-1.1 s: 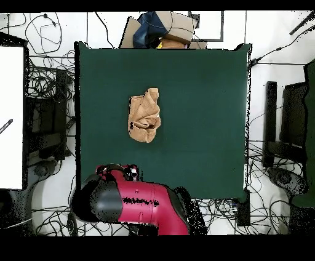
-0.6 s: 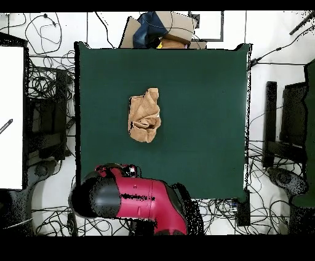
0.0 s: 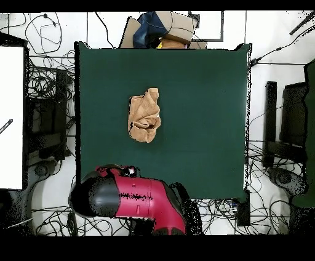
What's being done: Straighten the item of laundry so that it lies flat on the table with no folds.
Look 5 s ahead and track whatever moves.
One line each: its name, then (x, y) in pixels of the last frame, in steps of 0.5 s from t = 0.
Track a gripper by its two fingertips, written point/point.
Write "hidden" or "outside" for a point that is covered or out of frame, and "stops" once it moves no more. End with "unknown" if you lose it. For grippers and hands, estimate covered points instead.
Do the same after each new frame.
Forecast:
robot gripper: (116, 175)/(127, 175) (117, 175)/(128, 175) (118, 174)/(128, 174) (110, 170)/(121, 170) (98, 162)/(109, 162) (93, 148)/(104, 148) (101, 143)/(112, 143) (122, 142)/(132, 143) (144, 140)/(155, 142) (161, 139)/(172, 141) (171, 138)/(182, 140)

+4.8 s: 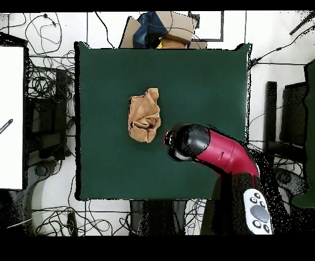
robot gripper: (170, 139)/(181, 141) (171, 138)/(182, 140) (171, 138)/(181, 140) (169, 139)/(180, 141) (167, 139)/(178, 141) (164, 138)/(174, 140) (160, 138)/(171, 140) (158, 138)/(169, 140) (157, 138)/(167, 140) stops

